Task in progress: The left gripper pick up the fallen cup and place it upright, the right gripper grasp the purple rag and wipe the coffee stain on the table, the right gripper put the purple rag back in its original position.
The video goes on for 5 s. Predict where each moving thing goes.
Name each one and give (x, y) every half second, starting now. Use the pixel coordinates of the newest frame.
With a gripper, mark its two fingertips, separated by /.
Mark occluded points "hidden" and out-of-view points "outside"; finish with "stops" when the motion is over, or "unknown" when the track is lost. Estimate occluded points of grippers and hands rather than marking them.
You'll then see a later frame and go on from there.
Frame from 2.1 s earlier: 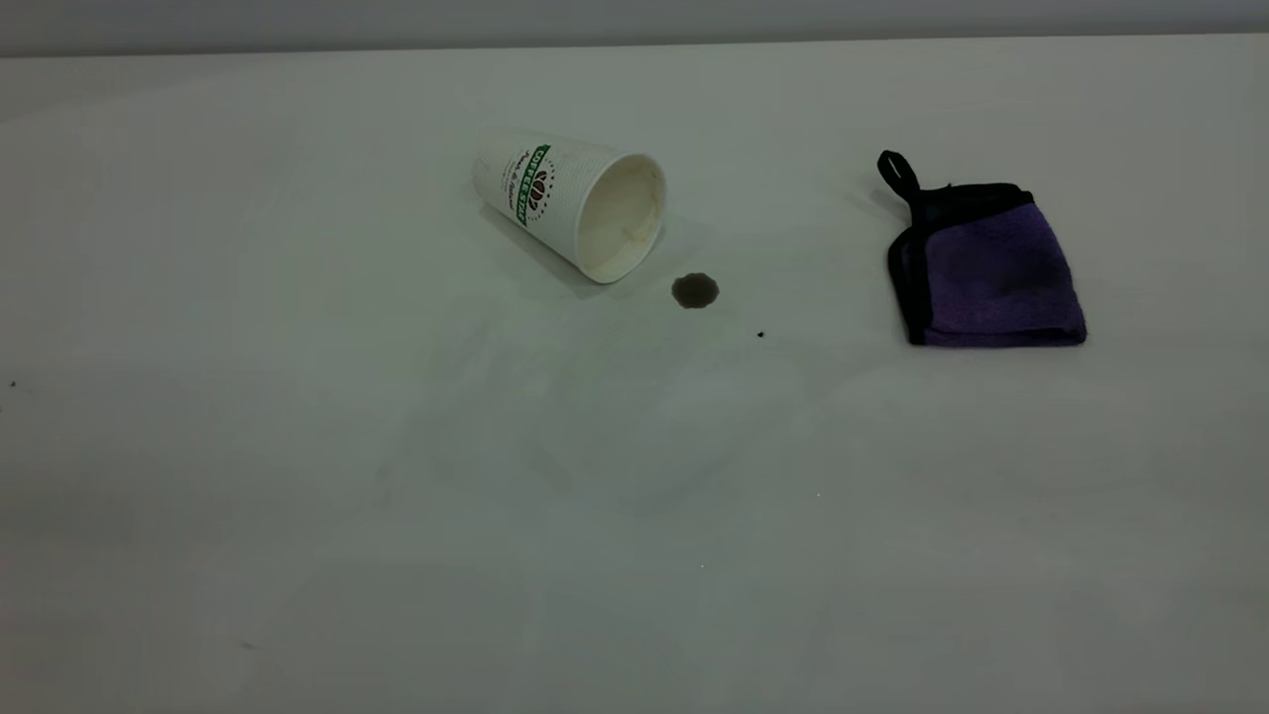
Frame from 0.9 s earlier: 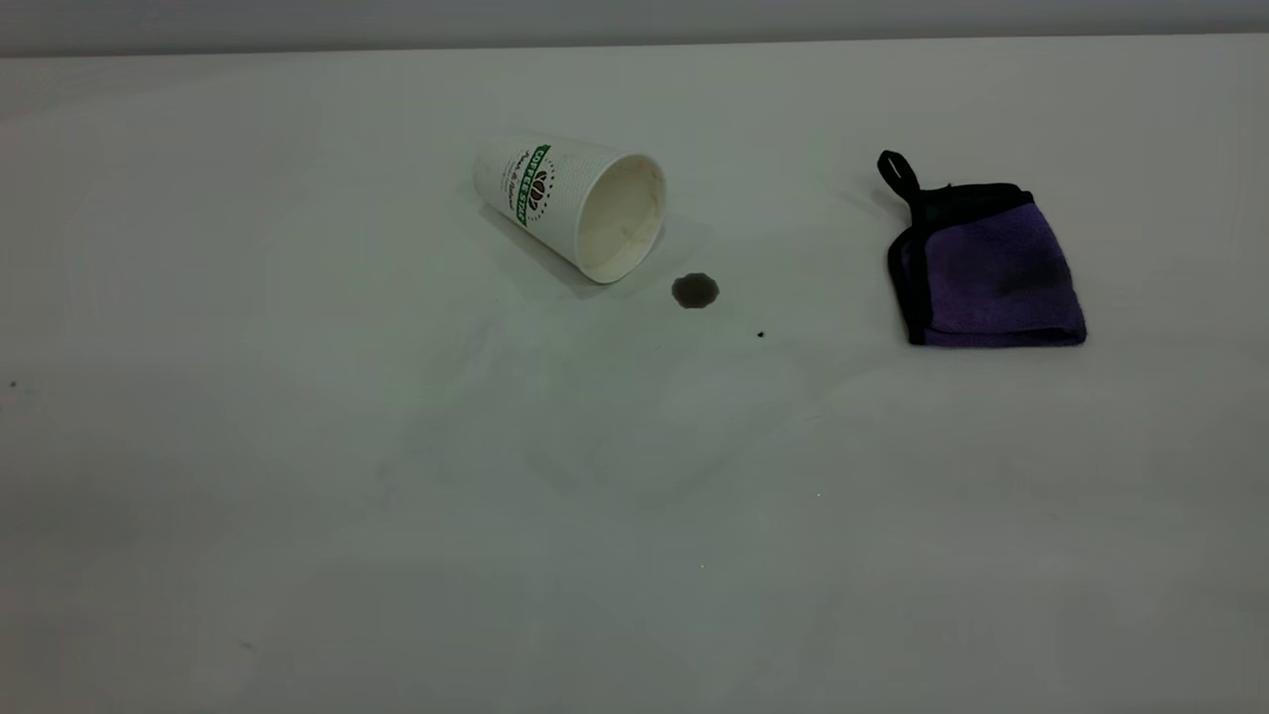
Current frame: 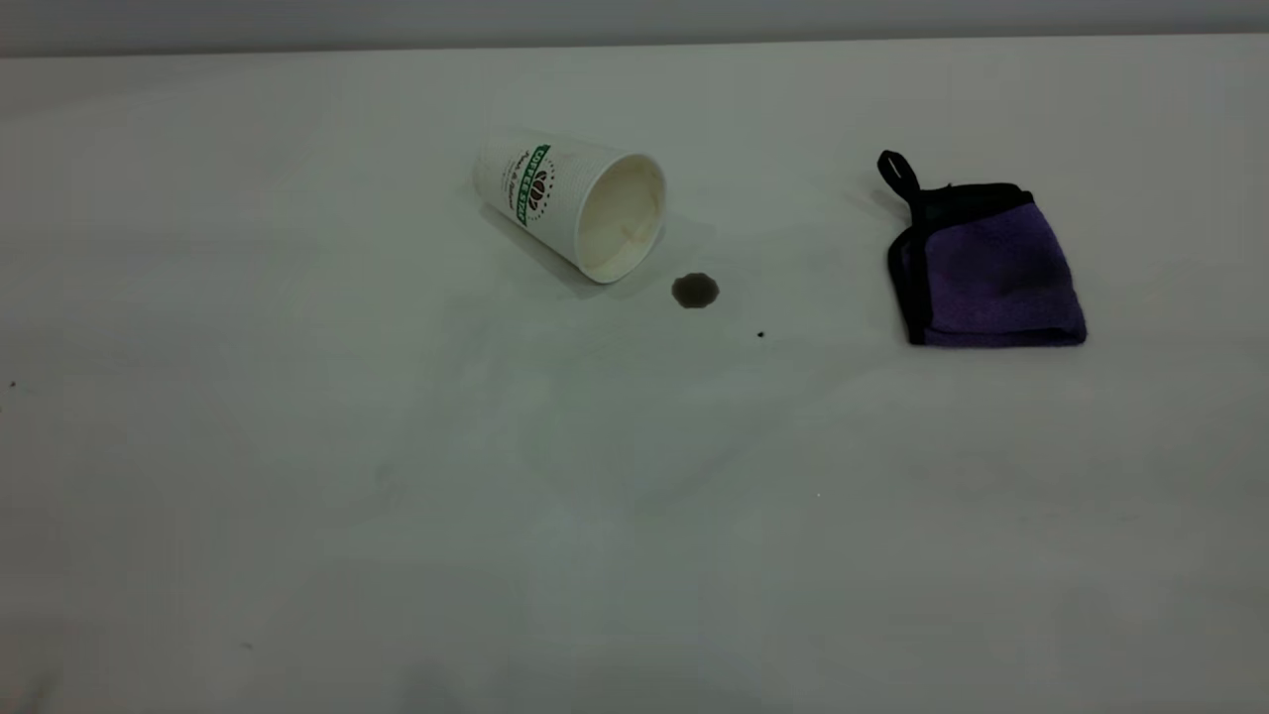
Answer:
white paper cup: (571, 204) (571, 204) (571, 204) (571, 204) (571, 204) (571, 204) (565, 201) (528, 171) (483, 149) (474, 168) (490, 187)
robot's left gripper: outside outside (332, 77)/(414, 105) (519, 105)/(593, 152) (564, 106)/(633, 157) (545, 139)/(610, 193) (524, 151)/(582, 204) (512, 147)/(513, 148) (404, 112)/(404, 112) (408, 165)/(409, 165) (431, 177)/(434, 177)

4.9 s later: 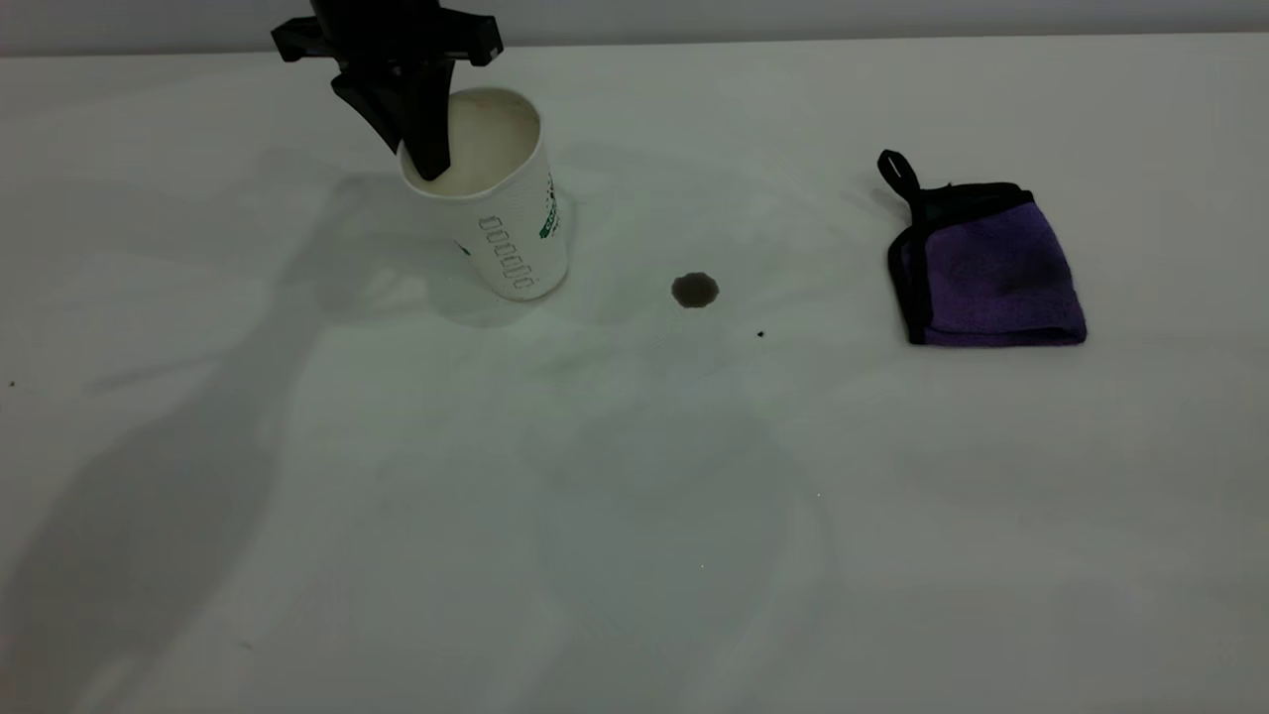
robot's left gripper: (431, 175)/(432, 175) (427, 154)/(450, 156) (433, 71)/(471, 74) outside outside outside outside outside outside outside outside

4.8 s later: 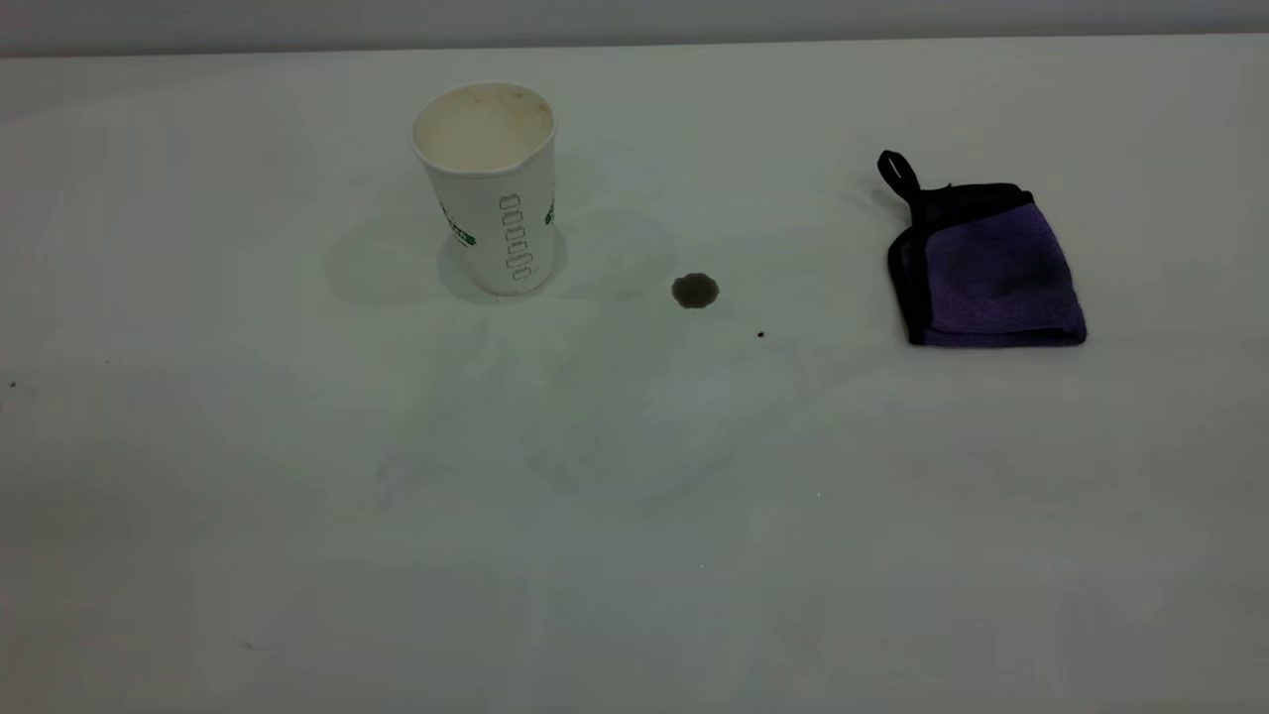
purple rag with black trim: (981, 264) (981, 264) (981, 264) (981, 264) (981, 264) (981, 264) (906, 267) (822, 248) (741, 216) (684, 288) (733, 337)
robot's right gripper: outside outside outside (1018, 243)/(1098, 226) (933, 242)/(1006, 235) (957, 274)/(1027, 260) (956, 280)/(963, 279) (818, 252)/(823, 251) (766, 218)/(771, 218) (677, 283)/(682, 281) (697, 351)/(702, 349)

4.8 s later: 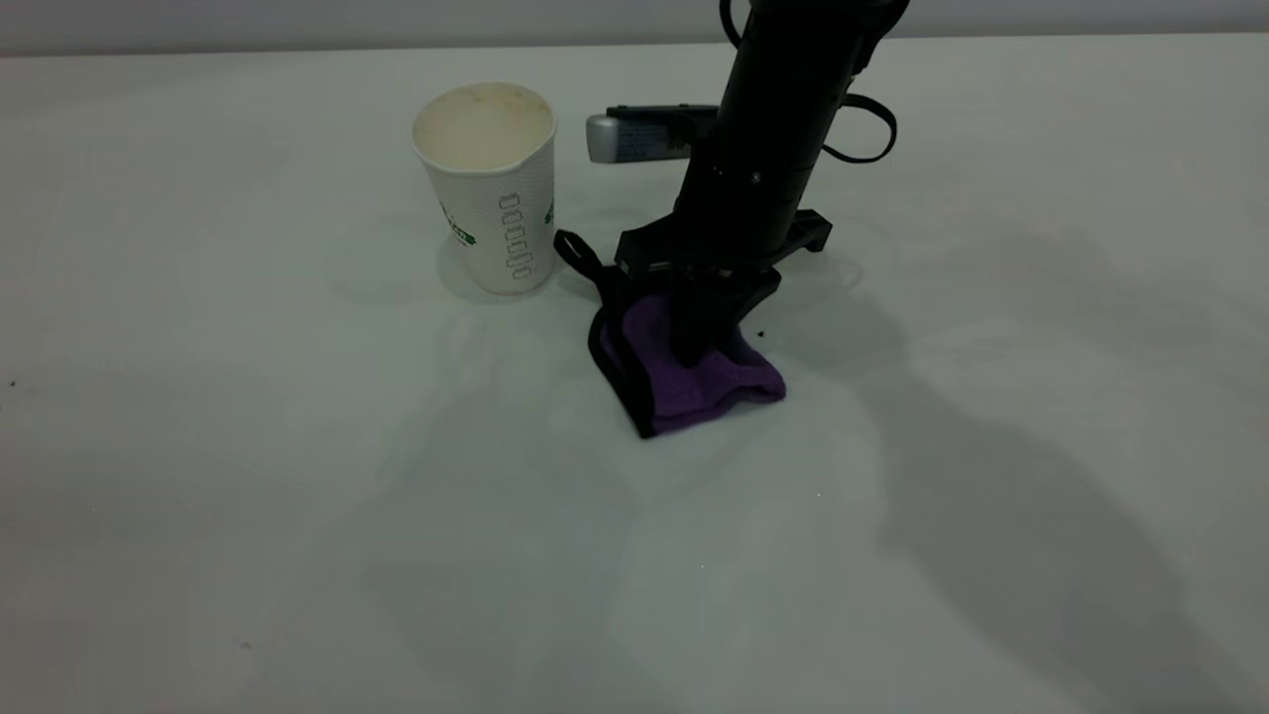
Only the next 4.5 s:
purple rag with black trim: (678, 351) (848, 307) (993, 270) (1005, 270) (1045, 274) stops
robot's right gripper: (683, 343)/(688, 342) (822, 317)/(828, 316) (1010, 280)/(1019, 281) (979, 283)/(1039, 282) (1009, 259)/(1078, 257) outside outside outside outside outside

